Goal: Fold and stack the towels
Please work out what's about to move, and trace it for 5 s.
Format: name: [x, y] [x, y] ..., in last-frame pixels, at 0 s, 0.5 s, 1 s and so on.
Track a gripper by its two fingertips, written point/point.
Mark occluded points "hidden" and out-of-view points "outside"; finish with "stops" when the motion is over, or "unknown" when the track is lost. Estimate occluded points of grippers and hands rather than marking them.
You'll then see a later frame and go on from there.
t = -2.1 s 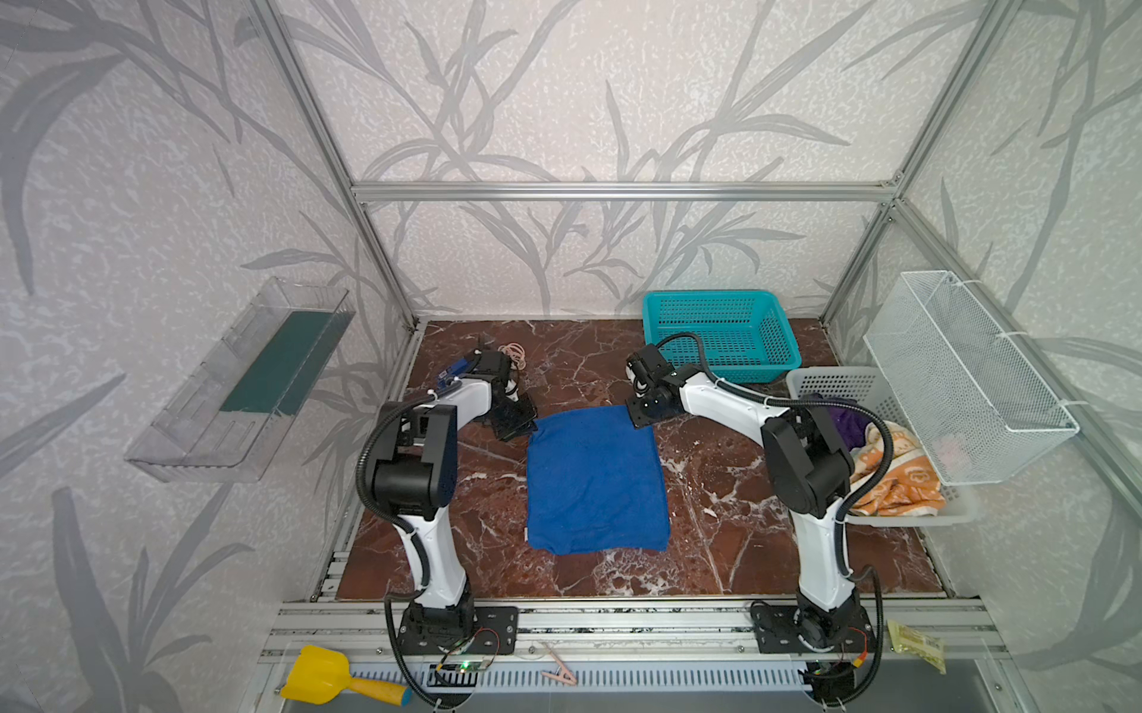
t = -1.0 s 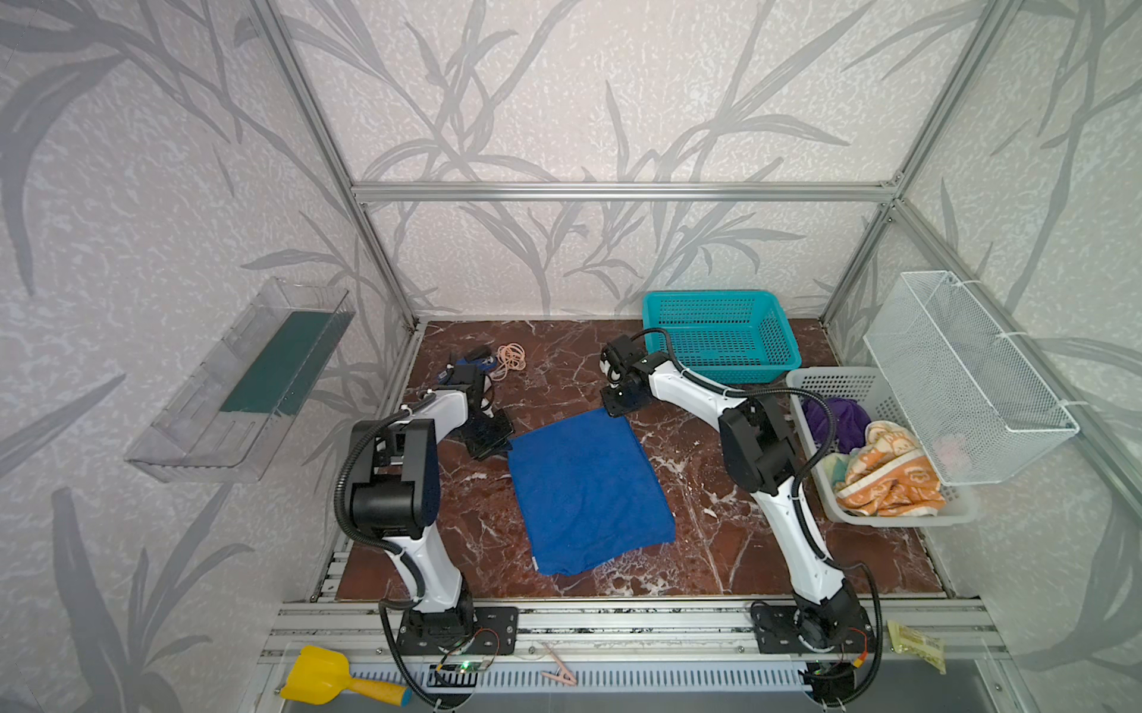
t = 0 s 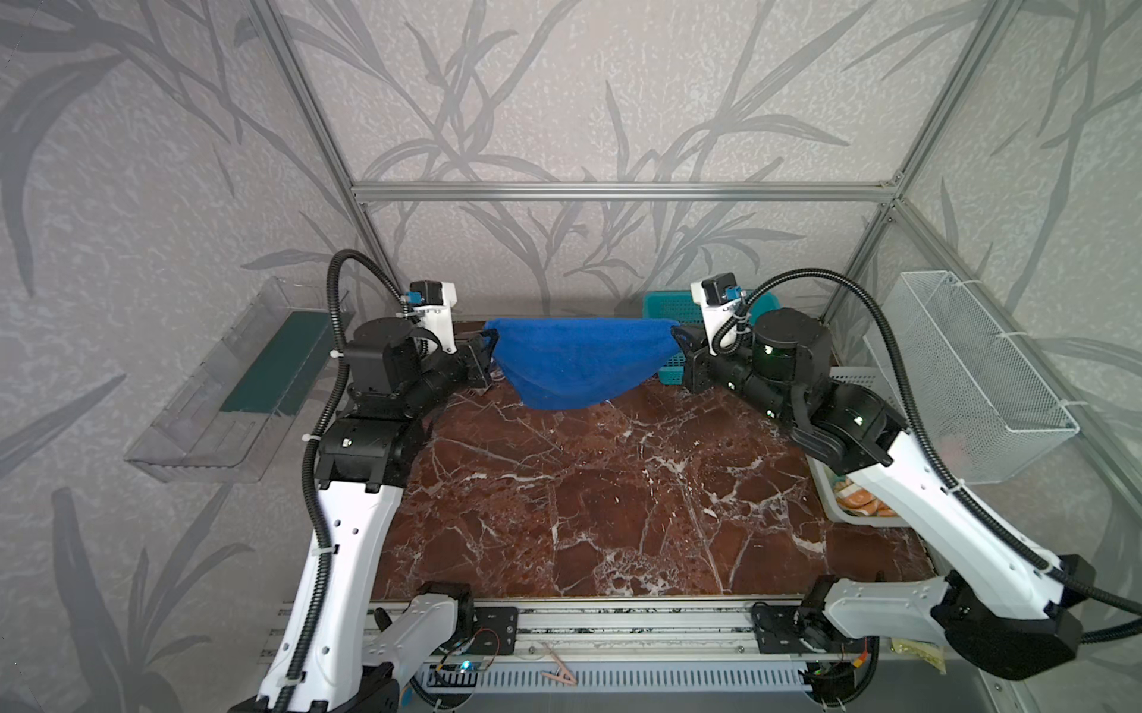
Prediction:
blue towel: [578, 358] [583, 399] [587, 440] [590, 452] [591, 467] stops
robot's left gripper: [497, 333]/[497, 333] [517, 368]/[517, 368] [529, 379]/[529, 379] [529, 407]/[529, 407] [524, 454]/[524, 454] [528, 482]/[528, 482] [504, 477]/[520, 469] [547, 458]/[562, 455] [534, 491]/[556, 486] [528, 506]/[547, 502] [575, 455]/[580, 454]
robot's right gripper: [666, 318]/[666, 318] [667, 357]/[667, 357] [638, 384]/[638, 384] [646, 397]/[646, 397] [651, 430]/[651, 430] [657, 450]/[657, 450] [661, 463]/[679, 461] [630, 444]/[644, 441] [635, 484]/[651, 481] [638, 509]/[652, 505] [631, 458]/[645, 456]

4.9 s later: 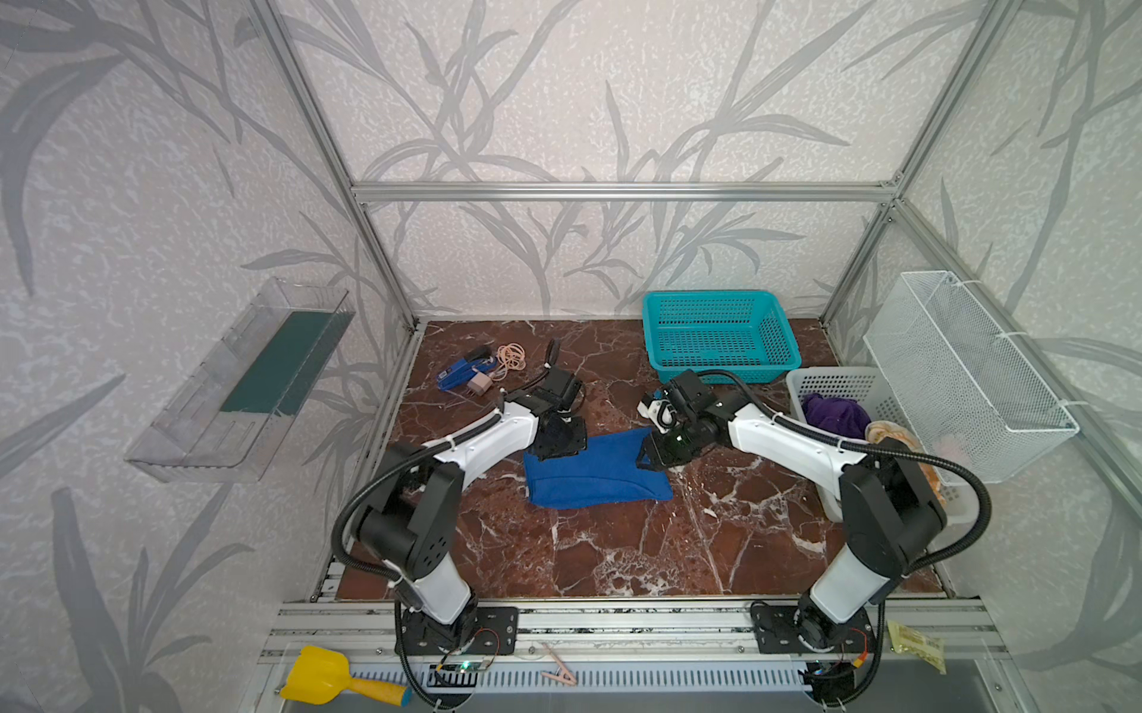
blue towel: [596, 469] [599, 478] [599, 481] [599, 465] [601, 424] [628, 373] [665, 339] [695, 332] [711, 334] [718, 337] [725, 340]
teal plastic basket: [721, 335] [721, 335] [721, 335] [721, 335] [721, 335] [721, 335] [725, 335] [740, 333] [748, 332] stops
robot's left gripper: [575, 448]/[579, 448] [555, 505]/[570, 504] [548, 510]/[567, 509] [554, 492]/[573, 492] [555, 420]/[573, 417] [573, 378]/[590, 375] [576, 389]/[593, 385] [576, 394]/[593, 391] [576, 402]/[593, 398] stops
robot's right gripper: [634, 465]/[648, 462] [630, 460]/[649, 457] [634, 459]/[661, 456] [624, 470]/[628, 469] [614, 404]/[615, 403] [634, 326]/[636, 326] [691, 290]/[692, 290] [734, 309]/[736, 309] [752, 319]/[754, 319] [711, 330]/[713, 330] [771, 336]/[790, 332]

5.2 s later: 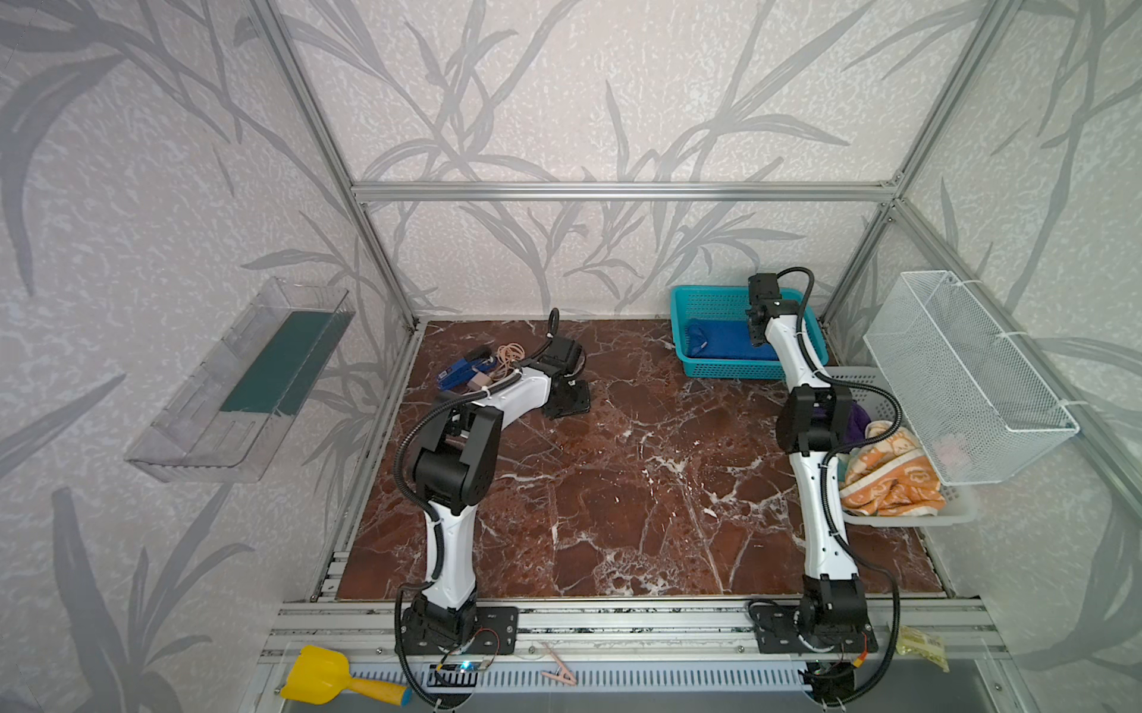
orange rabbit-print towel: [890, 472] [890, 472] [890, 472] [890, 472] [890, 472] [890, 472] [890, 472] [887, 470] [868, 461] [837, 445] [755, 408]
robot's left gripper: [573, 409]/[589, 406] [571, 413]/[587, 410] [570, 415]/[586, 411] [568, 415]/[585, 412] [566, 411]/[583, 408] [610, 407]/[628, 409] [675, 406]/[693, 413] [663, 413]/[681, 420] [656, 413]/[674, 420] [653, 408]/[671, 414] [626, 395]/[644, 399]
robot's right gripper: [767, 335]/[791, 330] [713, 329]/[727, 327] [704, 331]/[718, 335] [672, 333]/[688, 338] [685, 308]/[706, 309] [747, 380]/[777, 379] [832, 448]/[871, 461] [860, 468]/[892, 491] [855, 441]/[856, 441] [830, 408]/[832, 408] [752, 380]/[754, 380]

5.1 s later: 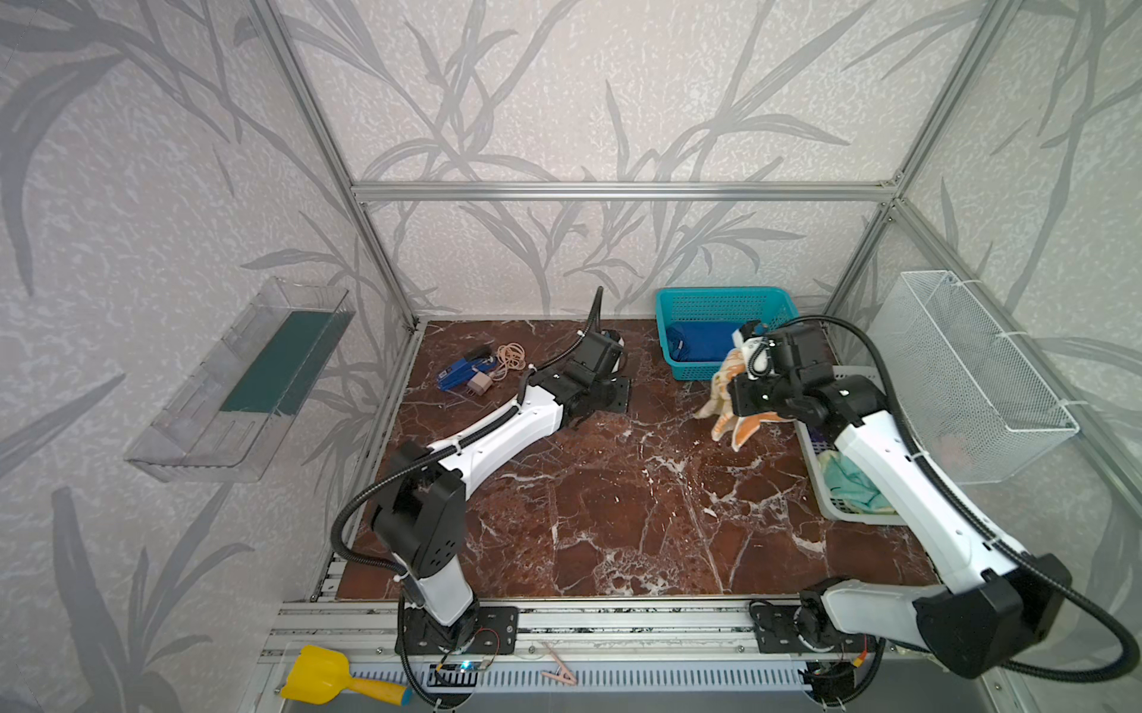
orange rabbit-print towel: [739, 401] [638, 438] [615, 445] [603, 444] [603, 444] [603, 447] [600, 444] [617, 405] [621, 383] [599, 399] [576, 415]
robot's left gripper: [614, 390]/[633, 392] [561, 410]/[578, 409] [580, 433]/[597, 430] [608, 380]/[621, 379] [611, 396]/[627, 398] [611, 398]/[618, 399] [606, 373]/[606, 373] [574, 339]/[574, 339] [557, 296]/[557, 296] [526, 273]/[526, 273] [533, 312]/[533, 312]
robot's right gripper: [725, 383]/[726, 383] [611, 426]/[632, 416] [635, 438]/[655, 437] [642, 470]/[661, 471] [639, 473]/[653, 474] [646, 479]/[646, 479] [651, 464]/[651, 464] [642, 396]/[642, 396] [645, 322]/[645, 322] [668, 302]/[668, 302] [624, 327]/[624, 327]

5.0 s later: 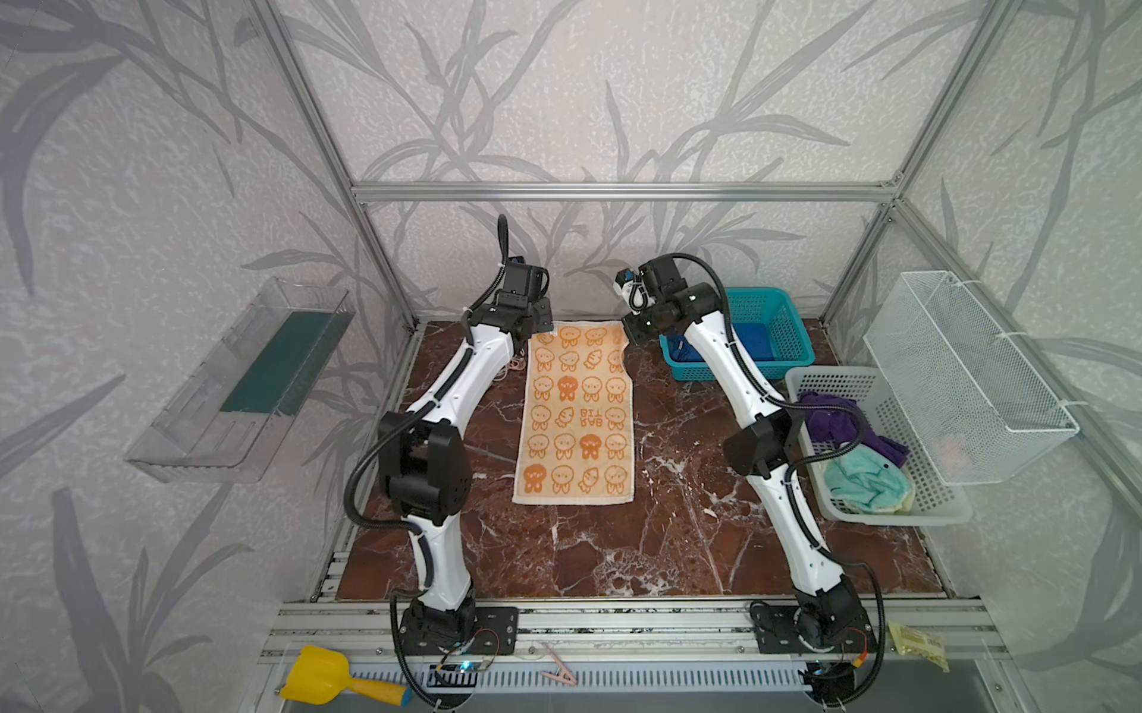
orange rabbit-print towel: [576, 415] [576, 414] [574, 432] [573, 441] [571, 447] [571, 456] stops
robot's left gripper: [533, 312]/[533, 312] [537, 318]/[537, 318] [525, 362]/[526, 362] [517, 413]/[517, 413] [512, 441]/[512, 441] [511, 470]/[511, 470] [512, 494]/[512, 494] [505, 481]/[513, 476] [514, 420]/[529, 412] [514, 423]/[529, 412] [524, 413]/[535, 404]
robot's right gripper: [624, 327]/[624, 327] [621, 339]/[621, 339] [608, 375]/[608, 375] [619, 429]/[619, 429] [616, 459]/[616, 459] [617, 476]/[617, 476] [620, 510]/[626, 501] [619, 488]/[628, 478] [627, 424]/[642, 421] [620, 413]/[635, 411] [617, 416]/[631, 415]

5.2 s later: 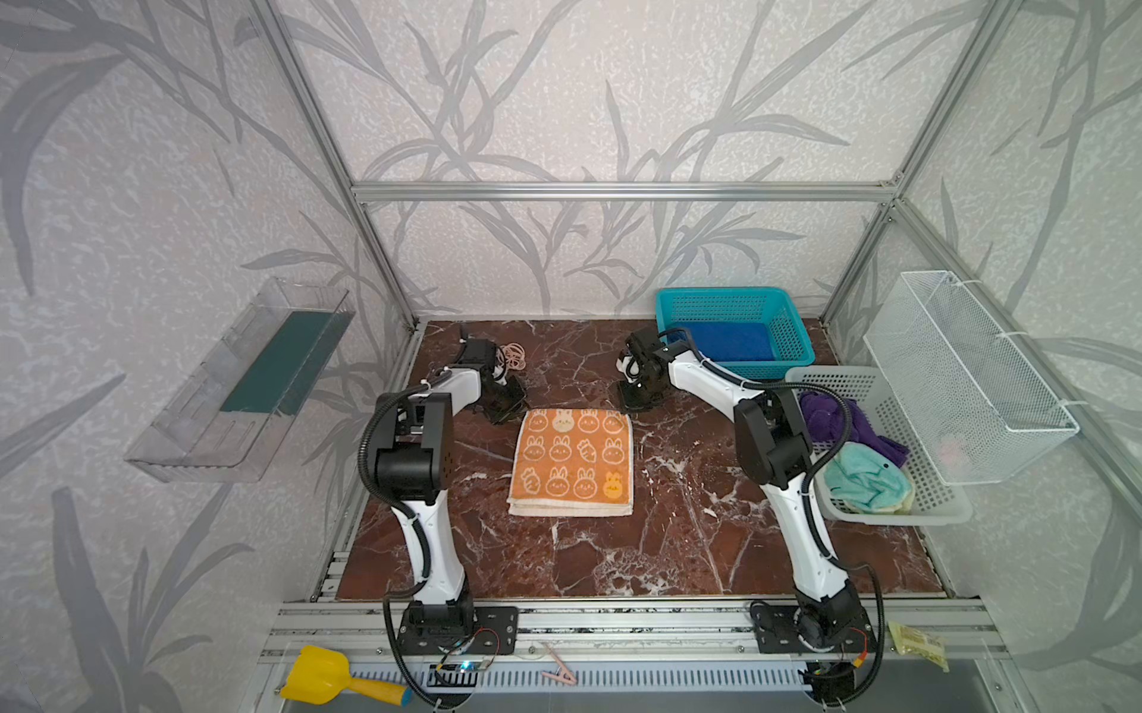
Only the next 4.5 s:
robot's left gripper: [530, 408]/[532, 407] [532, 388]/[532, 388] [533, 426]/[533, 426] [524, 410]/[524, 410] [520, 443]/[520, 443] [513, 443]/[513, 443] [510, 480]/[510, 480] [486, 474]/[498, 466] [524, 475]/[535, 470] [531, 497]/[542, 492]
robot's right gripper: [621, 411]/[624, 411] [633, 393]/[633, 393] [632, 427]/[632, 427] [631, 404]/[631, 404] [635, 451]/[635, 451] [628, 435]/[629, 435] [633, 467]/[633, 467] [630, 476]/[648, 469] [623, 488]/[646, 488] [614, 482]/[628, 485]

